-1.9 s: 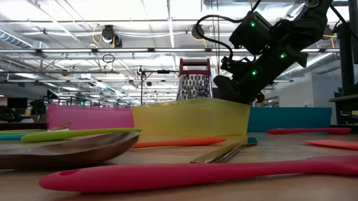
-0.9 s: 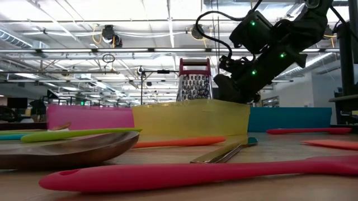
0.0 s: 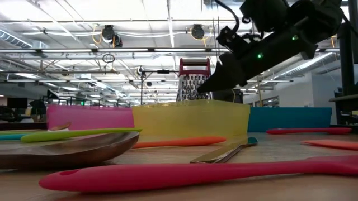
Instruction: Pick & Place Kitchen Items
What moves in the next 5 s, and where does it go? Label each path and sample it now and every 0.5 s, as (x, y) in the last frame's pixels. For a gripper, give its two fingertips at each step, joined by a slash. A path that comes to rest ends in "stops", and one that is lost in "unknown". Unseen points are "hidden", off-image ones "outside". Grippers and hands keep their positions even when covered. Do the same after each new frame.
metal table knife: (229, 150) (229, 150) (229, 150) (229, 150) (240, 149) (257, 148) (274, 148) (279, 147) (272, 149) stops
coral plastic knife: (338, 145) (338, 145) (338, 145) (338, 145) (342, 145) (348, 145) (354, 145) stops
robot's right gripper: (199, 91)/(202, 91) (204, 74)/(201, 79) (240, 92)/(221, 99) (249, 149)/(224, 145) (245, 162)/(236, 160) (290, 198)/(283, 195) (323, 193)/(315, 190) (296, 160)/(283, 156) (280, 140)/(264, 136) (255, 100)/(237, 101) (265, 147)/(237, 140)

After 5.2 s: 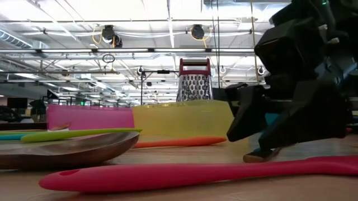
metal table knife: (269, 150) (267, 150) (265, 150) (262, 150) (249, 147) (246, 132) (242, 103) (230, 76) (207, 71) (186, 72) hidden
robot's right gripper: (274, 168)/(243, 158) (254, 110)/(226, 105) (276, 156)/(244, 147) (278, 187)/(256, 181) (253, 175)/(245, 173) (239, 141)/(231, 141) (225, 104)/(218, 104) (200, 62)/(197, 62) (187, 68)/(187, 68) (161, 67)/(163, 68) (165, 100)/(167, 100)

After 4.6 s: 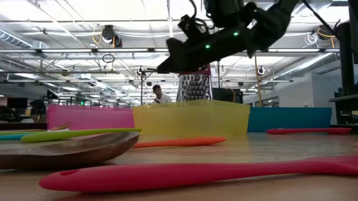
robot's left gripper: outside outside outside outside outside outside outside (84, 35)/(87, 35) (82, 86)/(84, 84) (58, 117)/(54, 117) (41, 142)/(33, 142)
robot's right gripper: (160, 71)/(162, 71) (165, 105)/(168, 105) (164, 120)/(166, 120) (167, 126)/(170, 126) (164, 117)/(167, 117) (156, 86)/(163, 86) (156, 59)/(161, 61) (161, 63)/(165, 64) (160, 61)/(164, 63) (163, 70)/(167, 70) (163, 69)/(167, 70)

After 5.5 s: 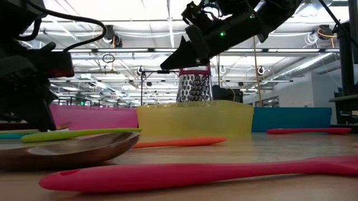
teal silicone spatula: (8, 136) (9, 135) (9, 135) (9, 135) (11, 135) (15, 136) (17, 134) (25, 127) (32, 120) (43, 106) (62, 87)
lime green silicone spoon: (82, 134) (82, 134) (82, 134) (83, 134) (89, 134) (101, 134) (102, 134) (104, 134) (106, 134) stops
robot's left gripper: (50, 143)/(49, 143) (64, 136)/(63, 136) (48, 146)/(45, 146) (54, 147)/(53, 147) (67, 142)/(67, 141) (71, 155)/(70, 155) (75, 149)/(75, 148) (74, 148)/(73, 147) (84, 139)/(84, 138) (97, 117)/(97, 116) (110, 92)/(110, 91)

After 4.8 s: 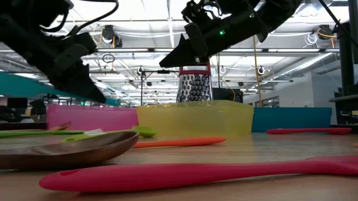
teal silicone spatula: (51, 91) (77, 80) (83, 93) (84, 103) hidden hidden hidden hidden hidden hidden hidden
robot's left gripper: (104, 102)/(104, 101) (111, 86)/(112, 86) (110, 99)/(111, 100) (112, 116)/(114, 116) (112, 116)/(114, 116) (114, 109)/(116, 109) (132, 71)/(133, 69) (120, 69)/(121, 67) (108, 68)/(108, 66) (113, 55)/(113, 51) (119, 51)/(115, 45)
robot's right gripper: (161, 65)/(165, 66) (161, 65)/(165, 66) (161, 65)/(165, 66) (161, 65)/(165, 66) (161, 65)/(165, 66) (161, 65)/(165, 66) (161, 65)/(165, 66) (161, 65)/(165, 66) (163, 51)/(160, 58) (187, 79)/(177, 84) (200, 126)/(189, 124)

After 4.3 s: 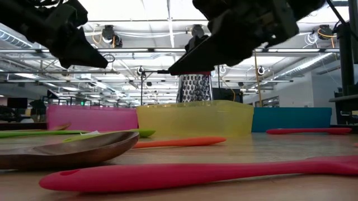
orange silicone spatula: (164, 143) (164, 143) (164, 143) (164, 143) (164, 143) (162, 144) (157, 145) (151, 146) (153, 126) (156, 101) (158, 86)
robot's left gripper: (107, 66)/(108, 63) (119, 45)/(116, 40) (127, 48)/(125, 44) (125, 47)/(123, 43) (125, 48)/(122, 44) (124, 53)/(121, 49) (113, 46)/(107, 41) (132, 43)/(118, 26) (139, 95)/(129, 83) (151, 90)/(142, 75) (149, 91)/(140, 74)
robot's right gripper: (181, 65)/(171, 72) (200, 113)/(190, 113) (198, 103)/(189, 102) (208, 126)/(201, 123) (220, 141)/(213, 139) (213, 157)/(205, 153) outside/(211, 197) outside (203, 151)/(200, 148) (192, 104)/(191, 101) (189, 91)/(188, 88)

